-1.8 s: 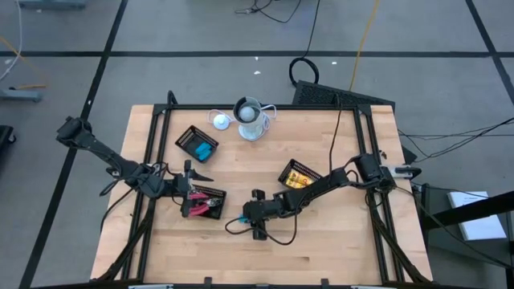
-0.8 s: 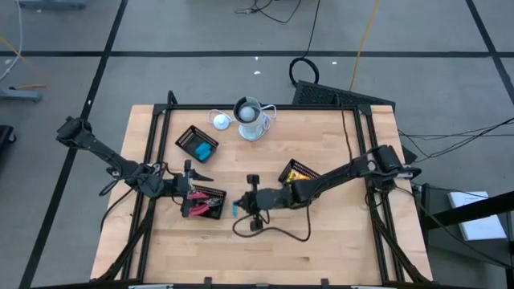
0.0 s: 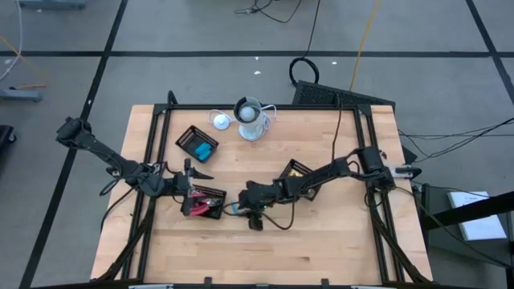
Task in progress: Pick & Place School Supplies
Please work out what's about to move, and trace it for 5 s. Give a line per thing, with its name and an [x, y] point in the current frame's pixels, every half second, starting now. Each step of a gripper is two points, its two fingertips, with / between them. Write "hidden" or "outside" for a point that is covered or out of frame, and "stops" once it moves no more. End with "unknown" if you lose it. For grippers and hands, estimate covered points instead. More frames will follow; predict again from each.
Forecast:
robot's left gripper: [214, 179]/[214, 195] [215, 180]/[214, 197] [215, 180]/[214, 197] [215, 180]/[214, 197] [215, 180]/[214, 197] [215, 180]/[214, 197] [214, 179]/[214, 196] [214, 179]/[214, 196] [215, 181]/[214, 197] [229, 196]/[227, 211] [233, 205]/[230, 220]
robot's right gripper: [239, 216]/[238, 211] [234, 213]/[235, 202] [235, 214]/[237, 202] [230, 220]/[232, 209] [231, 222]/[232, 210] [233, 218]/[233, 214] [239, 215]/[239, 215] [239, 215]/[239, 215] [230, 221]/[230, 211] [244, 209]/[244, 196] [270, 200]/[272, 188]

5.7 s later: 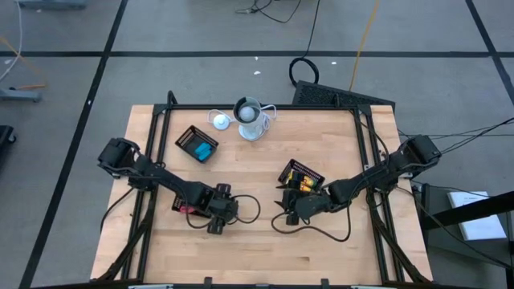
black basket with pink-handled pliers: [194, 200] [194, 200] [194, 200] [194, 200] [194, 200] [194, 200] [194, 200] [191, 204] [188, 208] stops
robot's left gripper: [231, 205]/[228, 219] [232, 208]/[231, 211] [236, 197]/[235, 200] [240, 177]/[239, 179] [224, 147]/[224, 147] [217, 149]/[217, 149] [216, 155]/[217, 156] [210, 173]/[211, 174] [206, 195]/[206, 196] [214, 185]/[217, 190] [210, 186]/[219, 194]

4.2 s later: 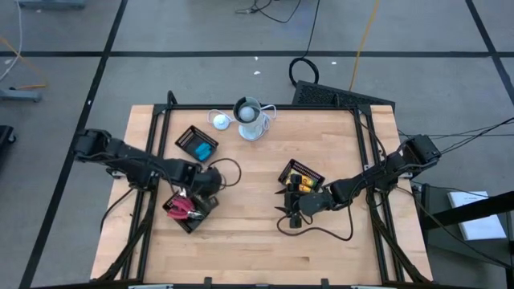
robot's left gripper: [211, 191]/[212, 192] [212, 184]/[219, 191] [211, 189]/[220, 196] [212, 187]/[221, 192] [216, 185]/[218, 186] [217, 183]/[218, 184] [218, 176]/[218, 176] [221, 178]/[227, 185] [220, 180]/[226, 187] [219, 183]/[220, 184] [218, 172]/[219, 173]

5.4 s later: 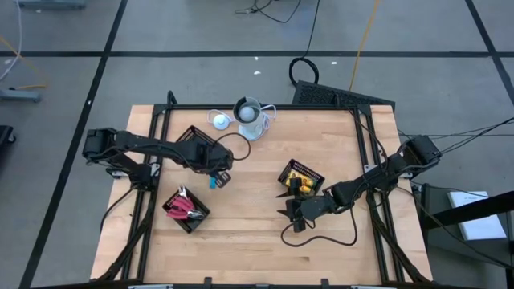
blue eraser: [212, 181] hidden hidden hidden hidden hidden hidden hidden hidden [203, 149] [203, 148]
robot's left gripper: [217, 166]/[217, 166] [215, 183]/[219, 187] [217, 181]/[224, 189] [209, 176]/[217, 184] [210, 180]/[218, 187] [211, 184]/[212, 186] [213, 184]/[214, 186] [207, 160]/[209, 162] [198, 144]/[200, 146] [193, 139]/[201, 146] [213, 136]/[219, 146]

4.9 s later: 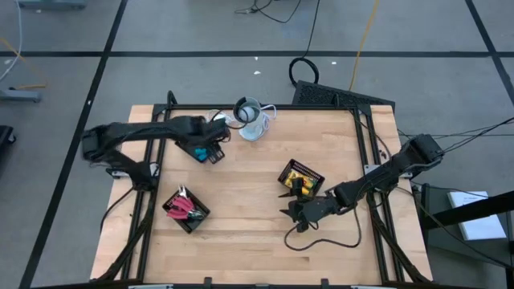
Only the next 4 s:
robot's left gripper: [205, 137]/[212, 147] [205, 153]/[204, 169] [200, 179]/[196, 194] [202, 174]/[199, 188] [201, 183]/[195, 198] [205, 186]/[200, 200] [204, 177]/[201, 191] [206, 173]/[203, 186] [206, 160]/[205, 173]
robot's right gripper: [280, 209]/[279, 197] [302, 204]/[300, 189] [326, 194]/[324, 180] [327, 186]/[327, 173] [328, 189]/[327, 176] [335, 210]/[330, 197] [332, 203]/[329, 190] [345, 215]/[339, 201] [338, 209]/[334, 195]

